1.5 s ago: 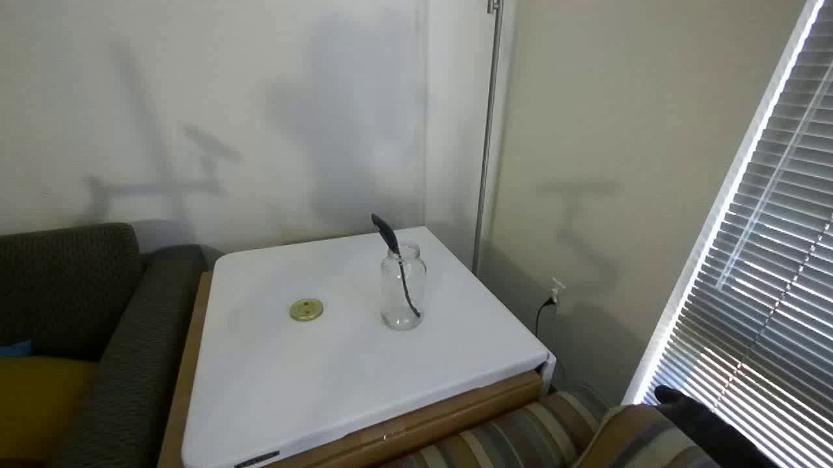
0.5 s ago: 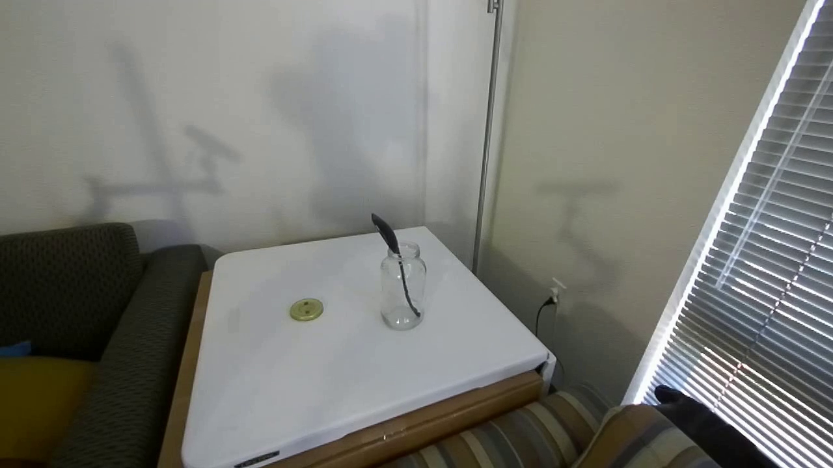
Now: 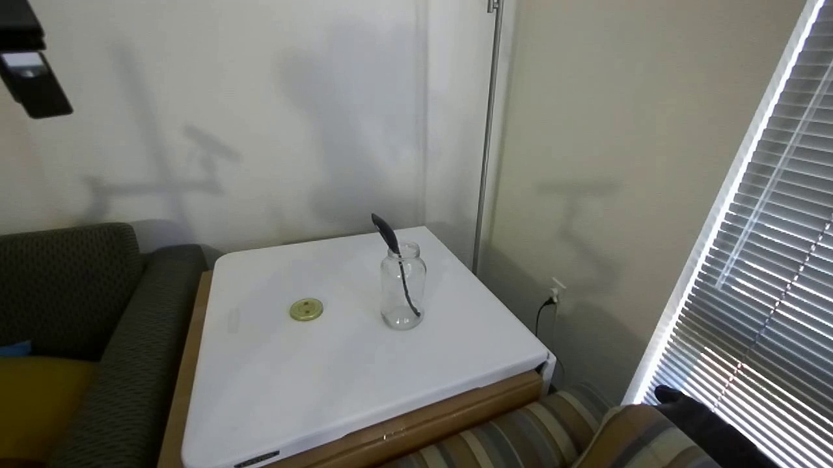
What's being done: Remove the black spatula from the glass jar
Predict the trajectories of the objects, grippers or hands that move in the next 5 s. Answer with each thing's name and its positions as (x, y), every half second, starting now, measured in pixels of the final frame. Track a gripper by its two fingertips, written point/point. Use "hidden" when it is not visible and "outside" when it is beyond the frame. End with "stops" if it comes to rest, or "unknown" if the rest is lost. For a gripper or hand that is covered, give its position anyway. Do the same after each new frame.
gripper: (54, 116)/(37, 101) (61, 108)/(45, 96) (135, 109)/(103, 104) (237, 150)/(184, 140) (241, 134)/(186, 128) (318, 151)/(258, 149) (355, 183)/(299, 181) (348, 183)/(292, 183) (366, 207)/(313, 216) (387, 206)/(340, 221) (402, 201)/(357, 218)

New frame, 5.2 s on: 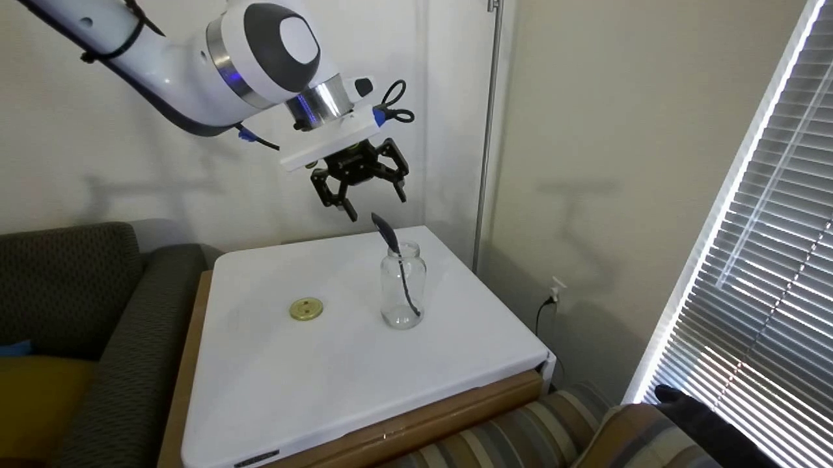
black spatula: (398, 263) (398, 263) (398, 263) (398, 263) (398, 263) (398, 263) (398, 263) (395, 259) (389, 252) (384, 245) (389, 224)
clear glass jar: (404, 287) (404, 287) (404, 287) (404, 287) (404, 287) (404, 287) (403, 287) (397, 288) (386, 288) (376, 288) (376, 286)
gripper: (400, 201)/(356, 218) (399, 207)/(356, 225) (404, 216)/(364, 235) (411, 206)/(371, 229) (401, 211)/(363, 231) (393, 213)/(358, 230) (386, 220)/(364, 231) (384, 218)/(377, 222) (386, 217)/(384, 218) (392, 211)/(390, 212) (394, 190)/(392, 191)

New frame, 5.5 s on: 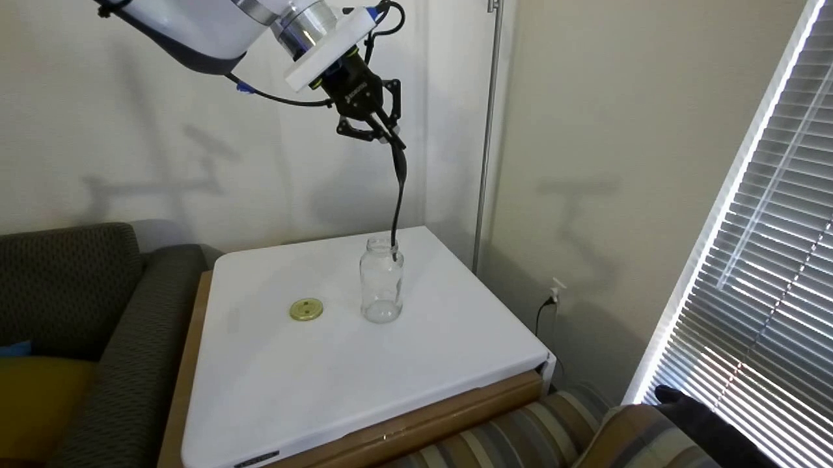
black spatula: (400, 194) (401, 179) (397, 157) (365, 143) (329, 168) (299, 209) (285, 241) (280, 256) (274, 258) (264, 260) (270, 254)
gripper: (401, 150)/(400, 152) (402, 129)/(400, 130) (398, 102)/(396, 103) (373, 94)/(371, 95) (346, 129)/(343, 129) (325, 180)/(323, 180) (317, 217)/(315, 218) (318, 229)/(316, 229) (311, 235)/(310, 235) stops

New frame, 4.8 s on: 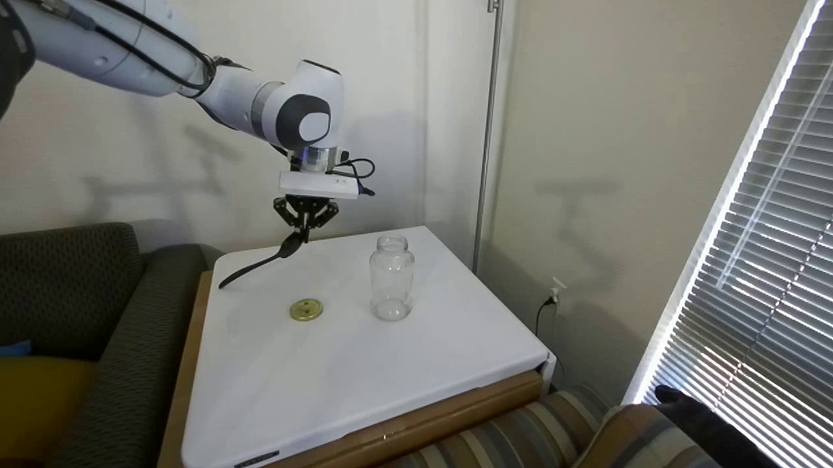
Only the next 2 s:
gripper: (304, 240)/(302, 240) (303, 235)/(301, 235) (312, 242)/(292, 235) (372, 237)/(339, 228) (416, 205)/(378, 205)

